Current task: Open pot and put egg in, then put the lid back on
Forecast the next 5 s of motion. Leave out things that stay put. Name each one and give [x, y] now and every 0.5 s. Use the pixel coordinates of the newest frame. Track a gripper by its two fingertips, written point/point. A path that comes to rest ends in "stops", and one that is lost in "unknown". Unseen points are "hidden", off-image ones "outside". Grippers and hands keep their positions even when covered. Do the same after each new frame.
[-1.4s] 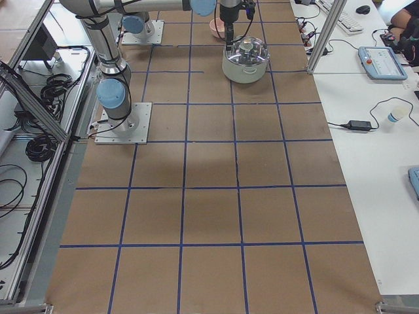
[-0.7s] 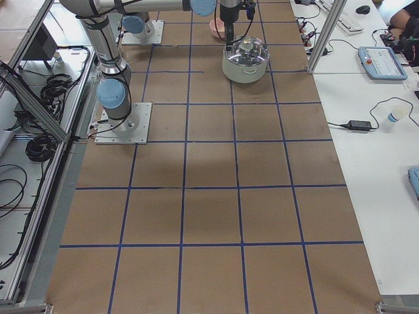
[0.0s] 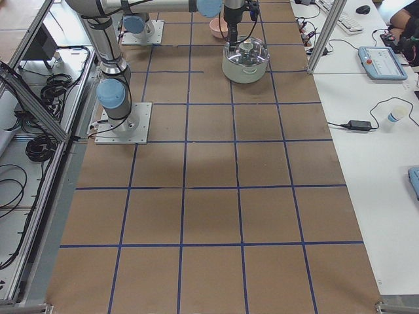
glass pot lid: [246, 50] [246, 50] [246, 50] [246, 50] [246, 50] [246, 50] [243, 51] [239, 52] [235, 53] [226, 57] [225, 58]
robot's left gripper: outside outside outside/[232, 0] outside/[235, 2] outside/[235, 6] [222, 8]/[233, 13] [217, 15]/[230, 19] [213, 22]/[226, 24] [212, 24]/[225, 26] stops
robot's right gripper: [230, 38]/[232, 51] [245, 27]/[249, 39] [247, 31]/[250, 41] [244, 37]/[248, 47] [245, 38]/[248, 48] [246, 39]/[250, 49] [248, 43]/[250, 48] [251, 35]/[253, 41] [248, 32]/[249, 39] [230, 47]/[231, 54] [229, 47]/[230, 54]

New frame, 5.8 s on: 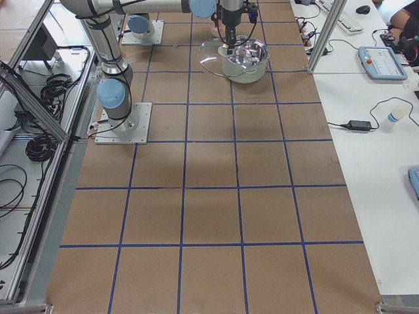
robot's left gripper: [216, 27]/[228, 30] [215, 28]/[228, 31] [215, 28]/[227, 31] [216, 29]/[226, 32] [216, 30]/[226, 33] [216, 31]/[225, 33] [218, 32]/[224, 34] [219, 32]/[225, 33] [222, 30]/[228, 31] [225, 23]/[232, 24] [232, 20]/[239, 21]

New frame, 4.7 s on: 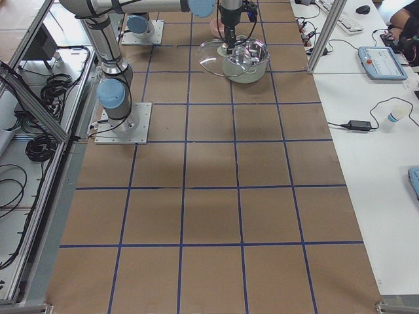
glass pot lid: [225, 58] [224, 57] [224, 57] [224, 57] [226, 57] [229, 57] [233, 56] [237, 55] [244, 52] [250, 48] [249, 48]
brown egg: hidden hidden hidden hidden [255, 38] [255, 46] [256, 53] [256, 60] stops
robot's left gripper: [227, 21]/[234, 22] [234, 20]/[241, 20] [244, 24]/[251, 24] [253, 37]/[260, 36] [255, 46]/[262, 45] [253, 50]/[261, 50] [251, 52]/[260, 51] [248, 40]/[261, 39] [231, 9]/[243, 12] outside outside
robot's right gripper: [228, 47]/[230, 54] [228, 46]/[230, 53] [228, 47]/[230, 53] [228, 46]/[230, 53] [228, 47]/[229, 54] [228, 47]/[229, 54] [229, 46]/[231, 53] [245, 45]/[248, 51] [255, 43]/[258, 49] [253, 37]/[256, 42] [252, 38]/[254, 43]

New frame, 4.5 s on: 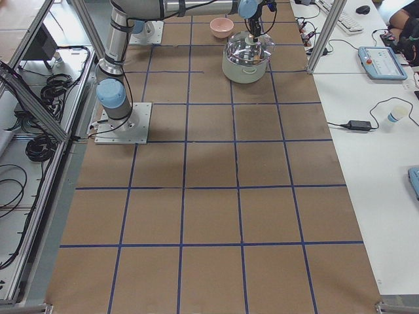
robot's right gripper: [253, 36]/[255, 42] [252, 38]/[254, 43] [250, 40]/[252, 45] [249, 40]/[251, 45] [248, 42]/[250, 47] [247, 43]/[249, 48] [247, 43]/[250, 48] [249, 35]/[254, 45] [244, 31]/[248, 42] [232, 29]/[233, 41] [228, 26]/[229, 38]

